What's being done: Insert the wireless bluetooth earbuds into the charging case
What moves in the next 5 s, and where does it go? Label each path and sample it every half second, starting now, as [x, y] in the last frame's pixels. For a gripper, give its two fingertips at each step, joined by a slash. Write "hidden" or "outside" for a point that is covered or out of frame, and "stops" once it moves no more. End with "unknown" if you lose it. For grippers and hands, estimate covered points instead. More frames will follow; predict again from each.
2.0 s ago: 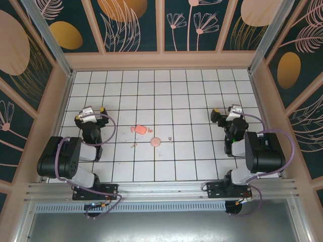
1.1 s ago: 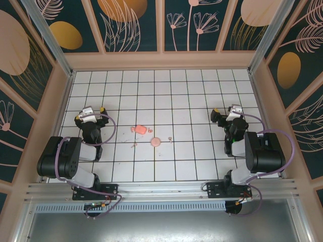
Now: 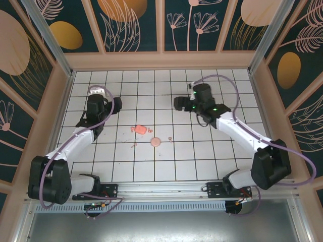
robot's left gripper: [103, 101]/[117, 99] [105, 111]/[119, 108] [106, 111]/[120, 108] [106, 111]/[120, 108] [107, 112]/[121, 109] [108, 112]/[122, 109] [115, 111]/[125, 110] [132, 109]/[140, 115] [141, 110]/[149, 118] [141, 108]/[149, 116] [145, 111]/[148, 115]
robot's right gripper: [178, 101]/[194, 101] [154, 136]/[167, 131] [152, 142]/[163, 135] [152, 145]/[161, 137] [152, 145]/[160, 138] [153, 145]/[160, 139] [155, 138]/[163, 135] [156, 106]/[162, 107] [149, 106]/[153, 107] [145, 110]/[150, 112] [144, 111]/[148, 113]

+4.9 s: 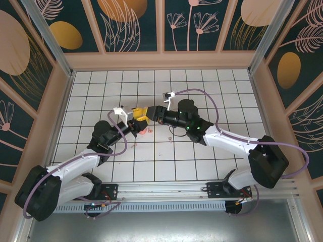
round pink charging case: hidden [147, 111] [151, 113] [155, 116] [157, 119] [158, 121] [160, 120] [158, 122] stops
robot's left gripper: [144, 110]/[149, 115] [146, 111]/[148, 114] [150, 115]/[151, 117] [154, 118]/[155, 120] [155, 121]/[155, 123] [155, 121]/[156, 125] [155, 114]/[158, 125] [157, 119]/[159, 129] [158, 123]/[158, 127] stops
robot's right gripper: [144, 111]/[148, 113] [144, 110]/[150, 111] [161, 106]/[167, 101] [164, 122]/[166, 111] [161, 124]/[160, 116] [161, 122]/[161, 119] [165, 121]/[166, 118] [161, 123]/[161, 120] [161, 124]/[161, 120] [160, 124]/[161, 116] [162, 115]/[164, 108]

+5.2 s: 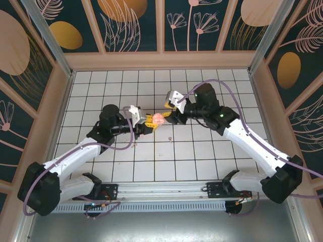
round pink charging case: [158, 119] [155, 120] [146, 119] [145, 119] [145, 119] [145, 119] [146, 119] [148, 119] [150, 119] stops
robot's left gripper: [157, 121]/[158, 125] [154, 122]/[155, 125] [146, 121]/[147, 123] [145, 122]/[146, 123] [145, 121]/[146, 123] [145, 121]/[146, 123] [145, 121]/[146, 122] [148, 124]/[149, 125] [150, 121]/[152, 123] stops
robot's right gripper: [163, 114]/[165, 106] [172, 110]/[177, 105] [172, 130]/[178, 128] [170, 136]/[175, 134] [168, 139]/[173, 137] [169, 139]/[173, 137] [168, 136]/[171, 135] [165, 120]/[168, 120] [157, 114]/[160, 114] [155, 113]/[158, 112] [155, 113]/[158, 112]

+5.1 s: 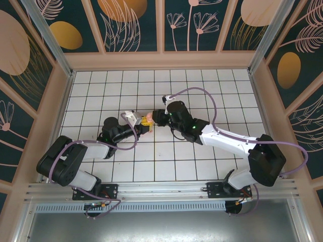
robot's right gripper: [154, 112]/[157, 112] [153, 112]/[156, 112] [153, 113]/[156, 113] [150, 113]/[157, 113] [150, 108]/[158, 107] [155, 106]/[159, 106] [152, 111]/[157, 111] [153, 112]/[155, 112] [153, 114]/[155, 114] [151, 114]/[156, 114] [153, 111]/[158, 111]

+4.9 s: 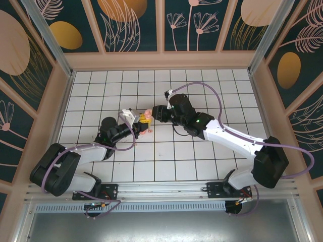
round pink charging case: [148, 114] [148, 115] [147, 115] [144, 114] [132, 110] [122, 108] [116, 108] [114, 109] stops
pink earbud: [150, 114] [150, 114] [149, 114] [146, 114] [134, 110] [124, 107] [118, 107] [116, 108] stops
robot's left gripper: [149, 117]/[151, 119] [149, 118]/[150, 119] [149, 119]/[150, 121] [145, 116]/[147, 118] [133, 112]/[135, 113] [122, 111]/[123, 111] [116, 112]/[117, 112] stops
robot's right gripper: [154, 110]/[159, 111] [153, 112]/[157, 112] [155, 117]/[158, 117] [155, 113]/[160, 113] [151, 116]/[158, 118] [141, 130]/[148, 131] [132, 141]/[138, 141] [133, 144]/[138, 144] [136, 144]/[139, 144] [142, 144]/[145, 144] [137, 143]/[143, 143]

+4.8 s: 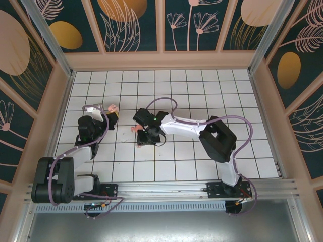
pink earbud: [139, 146] [139, 146] hidden hidden hidden hidden [168, 150] stops
robot's right gripper: [141, 144]/[146, 144] [137, 145]/[143, 145] [139, 147]/[142, 146] [142, 148]/[145, 147] [165, 153]/[167, 151] [168, 149]/[172, 146] [168, 148]/[174, 149] [166, 149]/[172, 151] [166, 148]/[172, 150] [163, 145]/[168, 146] [164, 142]/[169, 143]

